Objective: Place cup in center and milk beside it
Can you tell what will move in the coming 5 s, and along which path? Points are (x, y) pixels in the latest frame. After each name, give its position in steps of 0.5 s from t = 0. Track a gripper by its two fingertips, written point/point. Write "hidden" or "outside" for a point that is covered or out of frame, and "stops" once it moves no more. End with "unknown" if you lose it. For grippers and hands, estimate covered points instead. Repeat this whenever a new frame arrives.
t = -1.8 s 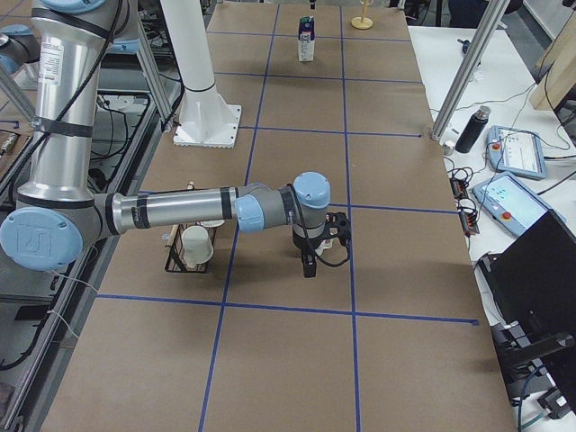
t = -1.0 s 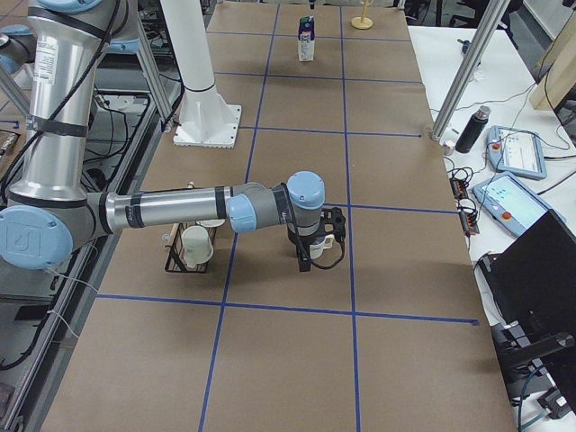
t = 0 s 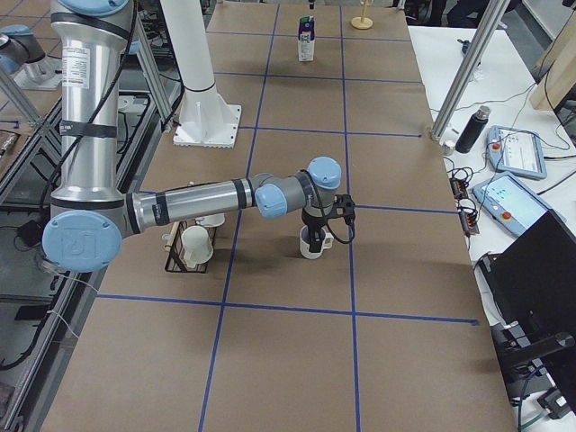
white mug with handle: (314, 243) (320, 217) (326, 190) (332, 164) (340, 144) (348, 125) hidden hidden hidden hidden hidden
left gripper: (315, 251)/(315, 244) (320, 223)/(320, 216) (326, 194)/(326, 189) (331, 166)/(331, 161) (338, 145)/(338, 140) (346, 126)/(346, 121) (343, 138)/(343, 133) (340, 150)/(341, 145) (338, 161)/(339, 156) (337, 168)/(338, 162) (333, 179)/(334, 174)
right gripper: (312, 9)/(312, 5) (312, 9)/(312, 5) (312, 9)/(312, 5) (312, 9)/(312, 5) (312, 9)/(312, 5) (311, 8)/(311, 5) (310, 11)/(310, 8) (308, 15)/(308, 10) (307, 18)/(307, 14) (306, 23)/(306, 19) (310, 26)/(310, 21)

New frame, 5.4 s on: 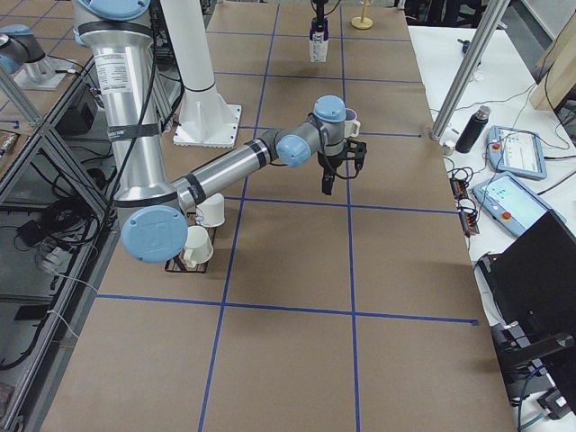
blue and white milk carton: (319, 41) (326, 63) (328, 83) (329, 103) stops
left gripper: (327, 194)/(328, 189) (319, 221)/(319, 215) (317, 225)/(317, 220) (317, 228)/(317, 222) (318, 231)/(318, 225) (320, 234)/(320, 228) (320, 234)/(320, 227) (319, 230)/(319, 223) (318, 226)/(318, 220) (313, 222)/(313, 216) (311, 224)/(311, 218)
right gripper: (320, 24)/(320, 20) (328, 46)/(328, 41) (330, 66)/(330, 61) (331, 86)/(331, 80) (324, 53)/(324, 48) (317, 18)/(317, 14) (317, 13)/(317, 9) (317, 12)/(317, 8) stops

